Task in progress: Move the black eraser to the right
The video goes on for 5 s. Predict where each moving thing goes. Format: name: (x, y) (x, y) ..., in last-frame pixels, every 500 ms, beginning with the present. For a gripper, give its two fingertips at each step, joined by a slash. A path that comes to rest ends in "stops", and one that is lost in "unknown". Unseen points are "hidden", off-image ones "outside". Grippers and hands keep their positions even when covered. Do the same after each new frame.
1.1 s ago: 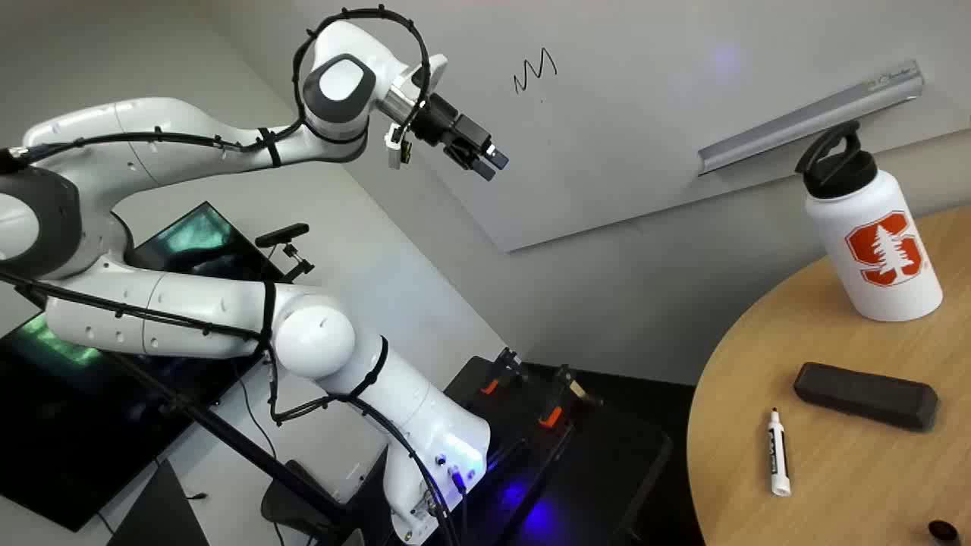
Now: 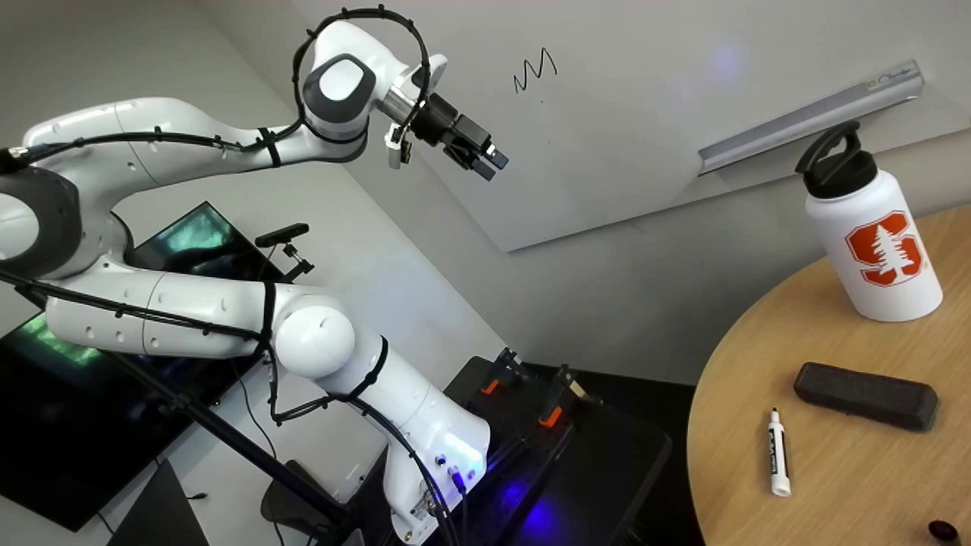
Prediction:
black eraser: (865, 396) (865, 396) (864, 395) (862, 394) (862, 394) (862, 394) (862, 394) (862, 394) (862, 394) (861, 392) (889, 388)
gripper: (505, 165)/(493, 177) (523, 174)/(516, 174) (597, 231)/(595, 205) (623, 250)/(625, 218) (653, 279)/(666, 235) (751, 347)/(782, 290) (755, 349)/(787, 292) (804, 369)/(838, 314) (860, 398)/(888, 346) (875, 416)/(899, 370) (891, 415)/(907, 385)

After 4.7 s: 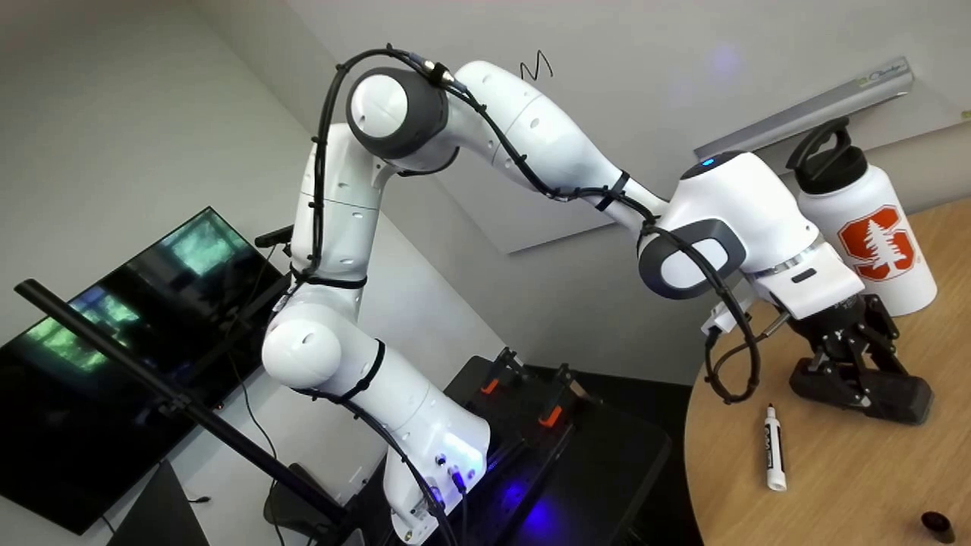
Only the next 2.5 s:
black eraser: (860, 391) (904, 387) (943, 378) (964, 395) hidden hidden
gripper: (882, 416)/(900, 380) (916, 418)/(932, 386) outside outside outside outside/(945, 331)

